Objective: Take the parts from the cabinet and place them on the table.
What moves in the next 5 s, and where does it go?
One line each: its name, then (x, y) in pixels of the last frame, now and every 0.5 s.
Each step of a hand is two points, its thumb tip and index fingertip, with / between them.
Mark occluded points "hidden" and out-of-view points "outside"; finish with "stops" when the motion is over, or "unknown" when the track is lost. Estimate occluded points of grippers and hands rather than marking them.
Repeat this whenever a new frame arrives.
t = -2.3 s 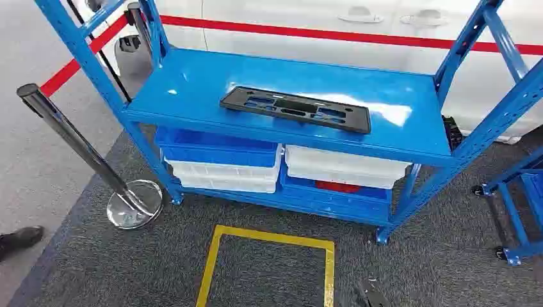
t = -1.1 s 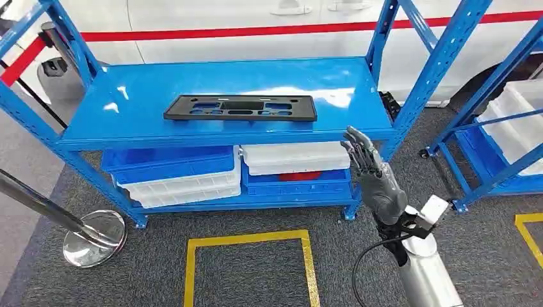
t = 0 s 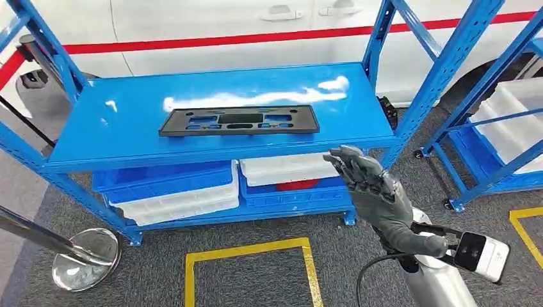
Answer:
black license plate bracket: (240, 120) (248, 136) (256, 152) (263, 168) (260, 177) (259, 185) (247, 188) (254, 190) (270, 166) (294, 153) (304, 148)
right robot hand: (443, 246)/(326, 157) (442, 245)/(326, 156) (430, 250)/(318, 162) (388, 257)/(289, 176) (283, 236)/(225, 174) (202, 220)/(171, 179) (209, 217)/(170, 185) (210, 216)/(173, 186) (273, 179)/(264, 157) (307, 168)/(306, 151) (312, 166)/(311, 149)

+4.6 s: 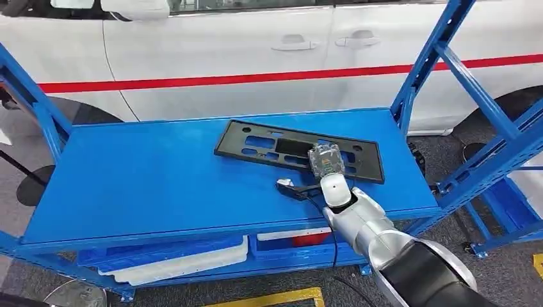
black license plate bracket: (300, 151) (305, 148) (337, 140) (369, 133) (392, 131) (380, 153) (377, 179) (384, 206) (390, 221) (395, 237) (399, 235)
right robot hand: (312, 168)/(311, 151) (312, 165)/(311, 148) (326, 175)/(311, 160) (339, 185)/(312, 171) (345, 198)/(311, 184) (323, 222)/(302, 204) (312, 247)/(300, 226) (323, 269)/(311, 246) (341, 280)/(327, 256) (358, 290)/(344, 267) (366, 288)/(352, 264)

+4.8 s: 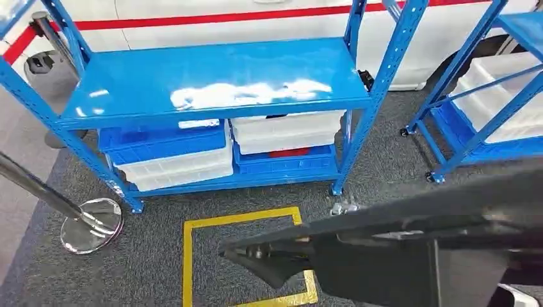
black license plate bracket: (399, 246) (399, 219) (394, 203) (392, 191) (396, 180) (390, 174) (370, 172) (356, 165) (352, 165) (349, 165) (365, 180)
right robot hand: (369, 297)/(355, 273) (362, 275)/(349, 250) (354, 265)/(341, 239) (349, 258)/(336, 231) (353, 249)/(339, 222) (342, 249)/(329, 222) (313, 259)/(303, 233) (302, 256)/(293, 231) (298, 257)/(290, 232) (294, 258)/(287, 232) (305, 264)/(296, 238)

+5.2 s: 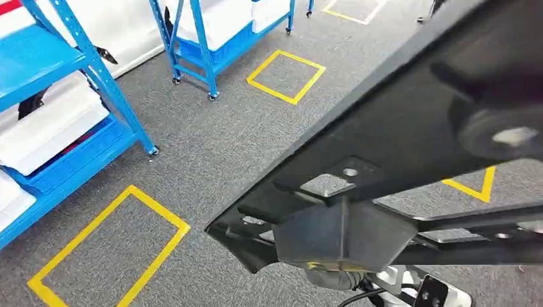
black license plate bracket: (373, 187) (381, 179) (386, 174) (382, 172) (371, 168) (362, 166) (369, 165) (372, 163) (358, 168) (357, 169) (360, 165)
right robot hand: (311, 266)/(300, 241) (317, 258)/(308, 232) (321, 254)/(312, 228) (318, 254)/(310, 229) (308, 254)/(300, 229) (298, 256)/(290, 230) (303, 256)/(295, 231) (305, 253)/(298, 227) (288, 259)/(281, 234) (287, 259)/(280, 235) (291, 255)/(284, 230)

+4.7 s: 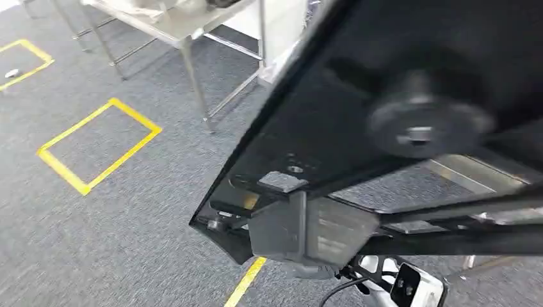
black license plate bracket: (356, 170) (362, 163) (368, 155) (373, 148) (370, 153) (362, 158) (362, 161) (363, 165) (364, 178) (365, 190) (338, 189)
right robot hand: (287, 260)/(279, 235) (294, 251)/(287, 227) (301, 243)/(295, 219) (309, 235)/(303, 211) (307, 241)/(301, 216) (301, 246)/(295, 221) (301, 249)/(294, 224) (302, 252)/(295, 227) (302, 260)/(294, 234) (301, 267)/(294, 241) (293, 248)/(285, 225)

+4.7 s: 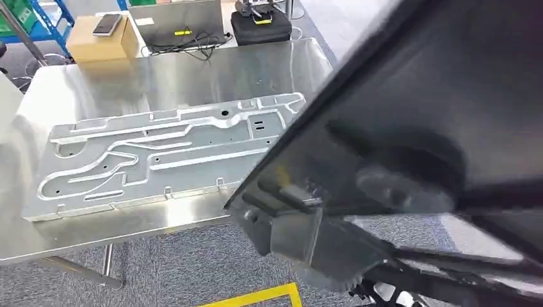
black license plate bracket: (365, 195) (319, 184) (274, 174) (236, 168) (228, 173) (222, 176) (228, 179) (230, 173) (230, 155) (221, 137) (237, 115)
right robot hand: (301, 270)/(294, 244) (288, 233)/(279, 212) (275, 197)/(264, 179) (265, 170)/(251, 156) (261, 172)/(240, 147) (312, 164)/(310, 95) (385, 211)/(420, 131) (421, 282)/(465, 239) outside outside outside

